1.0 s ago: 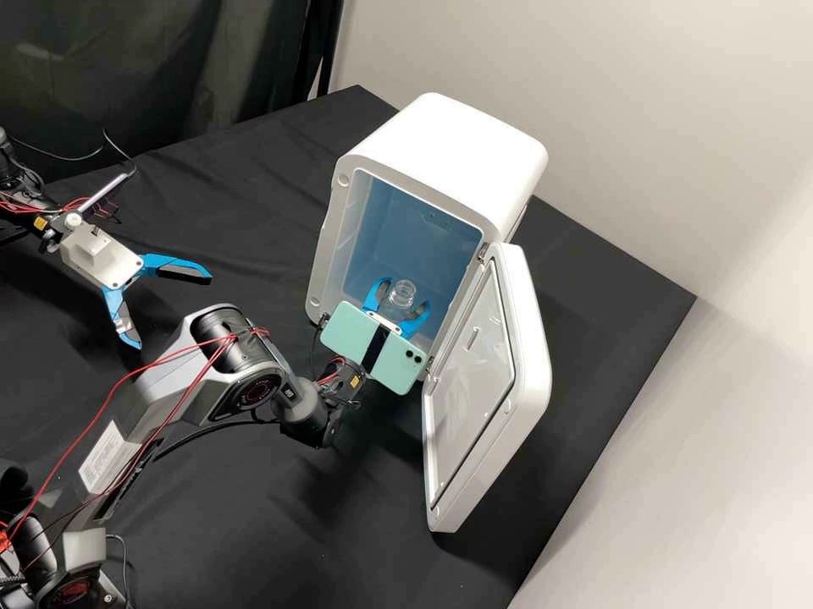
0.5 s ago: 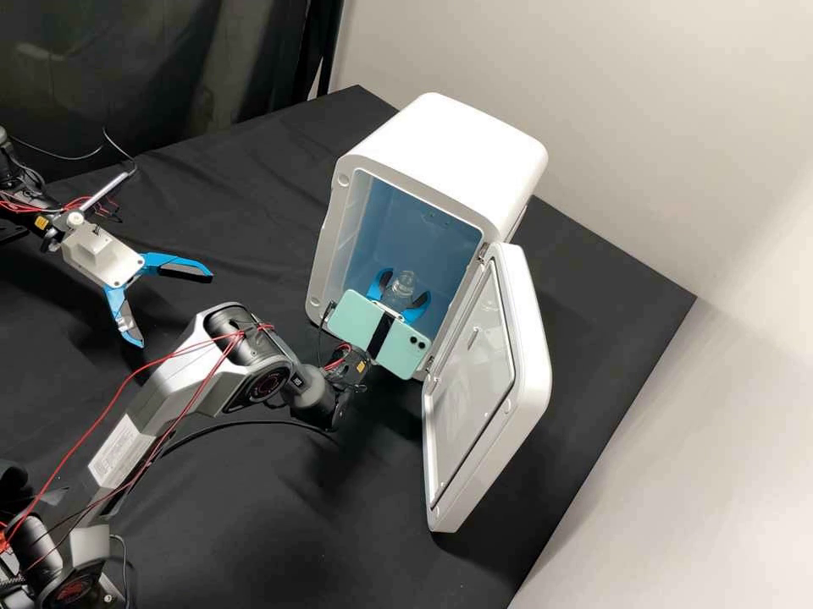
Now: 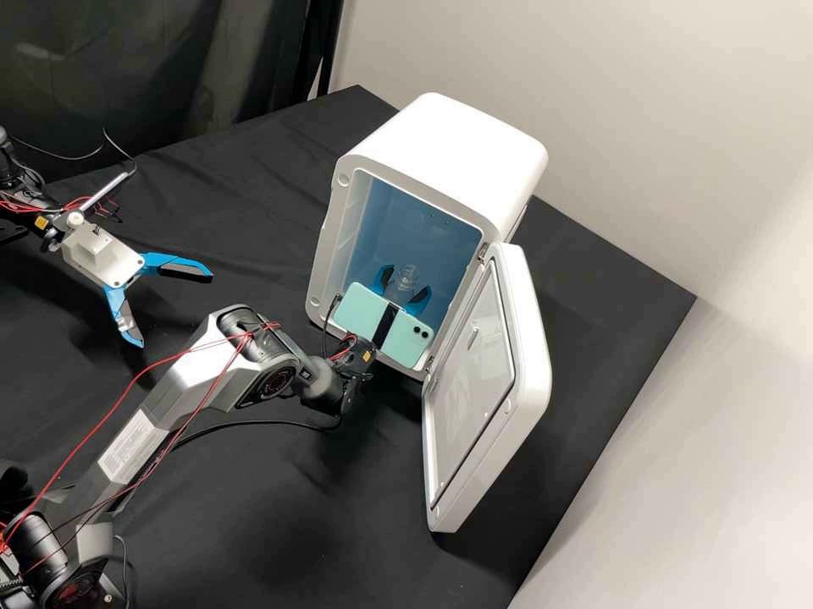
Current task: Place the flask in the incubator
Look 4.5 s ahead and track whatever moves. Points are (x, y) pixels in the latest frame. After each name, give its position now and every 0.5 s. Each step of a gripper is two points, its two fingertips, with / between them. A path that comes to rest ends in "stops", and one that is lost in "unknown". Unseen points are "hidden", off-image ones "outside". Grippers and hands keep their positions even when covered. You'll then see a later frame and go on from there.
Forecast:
clear glass flask: (403, 287) (411, 281) (417, 278) (421, 274) stops
right gripper: (390, 265)/(429, 288) (399, 261)/(438, 283) (404, 260)/(441, 282) (409, 259)/(446, 280) (412, 256)/(448, 278) (411, 256)/(447, 278) (407, 254)/(445, 279) (398, 259)/(446, 289) (385, 266)/(444, 303) (379, 266)/(443, 306)

